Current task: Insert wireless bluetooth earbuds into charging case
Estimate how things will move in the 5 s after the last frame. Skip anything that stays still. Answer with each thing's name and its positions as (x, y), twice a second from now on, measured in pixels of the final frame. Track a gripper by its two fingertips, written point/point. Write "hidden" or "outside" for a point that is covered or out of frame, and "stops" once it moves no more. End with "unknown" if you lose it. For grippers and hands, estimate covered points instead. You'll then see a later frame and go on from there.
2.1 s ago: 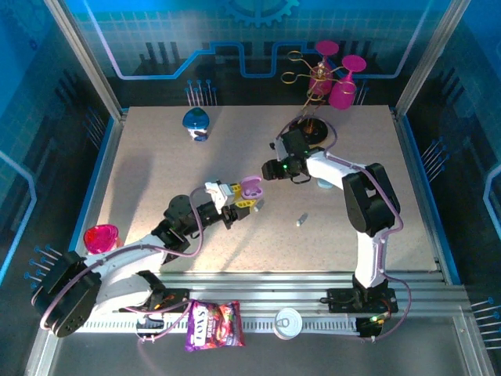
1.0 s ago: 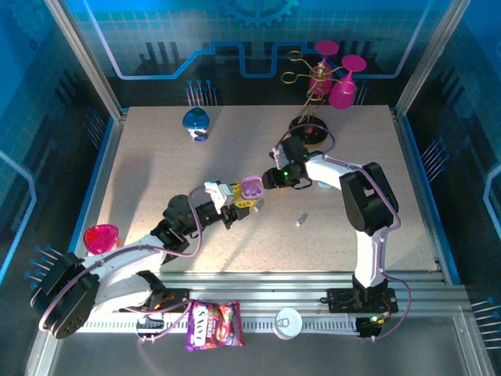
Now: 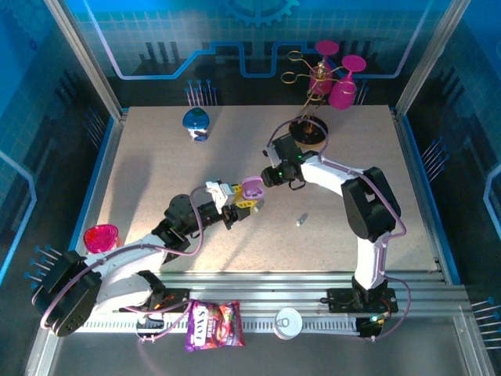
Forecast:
robot's right gripper: (267, 176)/(277, 173) (264, 183)/(271, 179) (267, 184)/(272, 180) (269, 183)/(271, 180) (286, 174)/(289, 173) (271, 175)/(274, 174) (256, 183)/(258, 182) (255, 184)/(257, 182) (255, 183)/(259, 180) (258, 180)/(267, 173) (254, 166)/(269, 161)

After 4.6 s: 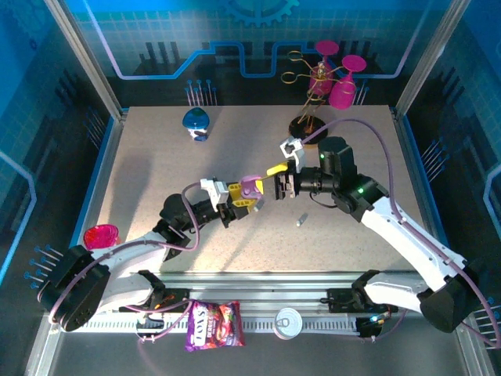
purple earbud charging case: (251, 188) (252, 189) (253, 190) (254, 186) (256, 181) (261, 175) (259, 173) stops
robot's left gripper: (251, 188)/(255, 198) (251, 194)/(255, 203) (252, 187)/(256, 197) (252, 183)/(257, 193) (250, 176)/(259, 193) (241, 179)/(257, 204) (228, 191)/(247, 212) (227, 193)/(246, 213) (213, 178)/(236, 192) (200, 180)/(221, 188) (204, 183)/(216, 188)
robot's right gripper: (258, 178)/(269, 170) (253, 171)/(269, 166) (261, 179)/(275, 174) (259, 182)/(262, 187) (259, 179)/(260, 181) (276, 174)/(278, 176) (260, 166)/(264, 167) (255, 169)/(263, 171) (267, 164)/(287, 164) (276, 179)/(296, 176) (277, 178)/(298, 175)

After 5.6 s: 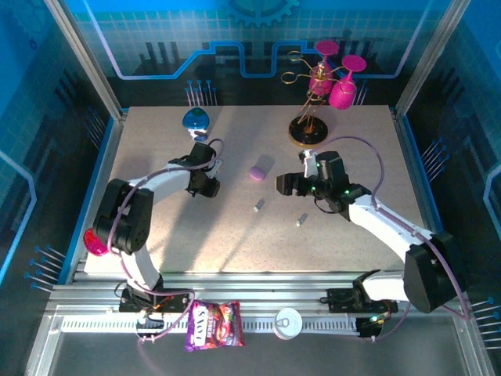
mint green earbud charging case: hidden hidden (258, 193) (261, 187) (264, 180) (265, 172) (264, 171) (264, 171) (265, 177) (265, 187) (265, 192)
robot's left gripper: (207, 184)/(215, 188) (241, 182)/(246, 190) (254, 190)/(257, 200) (254, 187)/(259, 203) (250, 170)/(264, 199) (254, 167)/(264, 186) (260, 166)/(266, 182) (261, 168)/(265, 179) (263, 174)/(266, 183) (261, 189)/(263, 197) (263, 192)/(264, 200)
robot's right gripper: (279, 177)/(298, 176) (274, 177)/(290, 180) (262, 184)/(271, 187) (265, 186)/(267, 187) (273, 173)/(274, 175) (276, 166)/(275, 168) (275, 165)/(274, 167) (275, 165)/(274, 167) (277, 164)/(277, 172) (267, 199)/(277, 178) (267, 193)/(279, 175)

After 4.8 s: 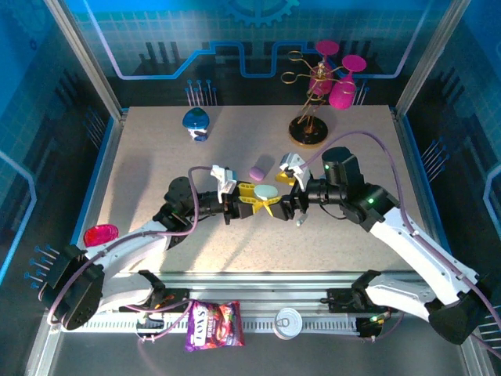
robot's right gripper: (265, 198)/(277, 177) (271, 184)/(284, 169) (277, 184)/(295, 165) (297, 184)/(316, 181) (294, 212)/(310, 215) (286, 214)/(300, 215) (287, 211)/(300, 211) (290, 224)/(302, 224) (292, 225)/(304, 225) (295, 220)/(306, 221) (295, 224)/(303, 225)

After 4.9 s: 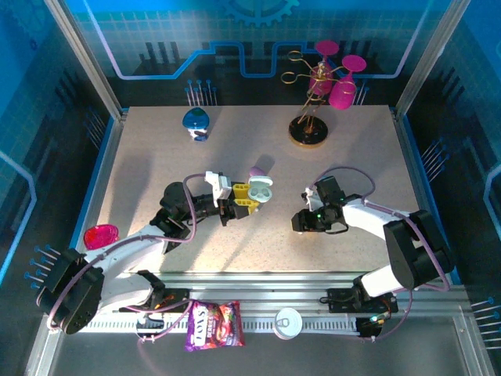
mint green earbud: (301, 230) (298, 231) (296, 231) hidden hidden (268, 193) (268, 192) (270, 190) hidden hidden hidden
robot's right gripper: (294, 224)/(303, 225) (295, 225)/(301, 226) (294, 227)/(298, 227) (298, 220)/(300, 220) (293, 196)/(295, 195) (273, 189)/(274, 188) (271, 184)/(273, 183) (294, 176)/(295, 176) (316, 172)/(316, 172) (316, 168)/(316, 168) (300, 171)/(300, 171)

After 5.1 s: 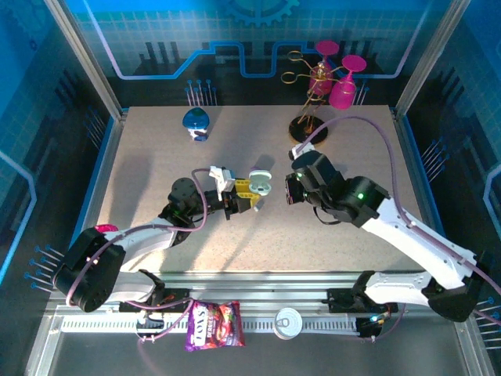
mint green earbud charging case: (260, 183) (261, 186) (261, 186) (261, 187) (261, 187) (261, 190) (261, 192) (262, 194) stops
robot's left gripper: (257, 186)/(259, 193) (258, 189)/(260, 197) (258, 189)/(260, 197) (258, 190)/(260, 197) (258, 190)/(260, 197) (259, 191)/(260, 199) (259, 192)/(260, 201) (259, 194)/(259, 204) (259, 195)/(260, 205) (262, 194)/(262, 204) (263, 191)/(263, 202)
robot's right gripper: (292, 174)/(292, 174) (267, 183)/(267, 183) (267, 184)/(267, 184) (270, 184)/(270, 184) (268, 184)/(276, 179) (273, 183)/(283, 178) (272, 186)/(283, 180) (273, 185)/(282, 178) (269, 189)/(279, 182) (275, 187)/(284, 178) (272, 187)/(282, 178)

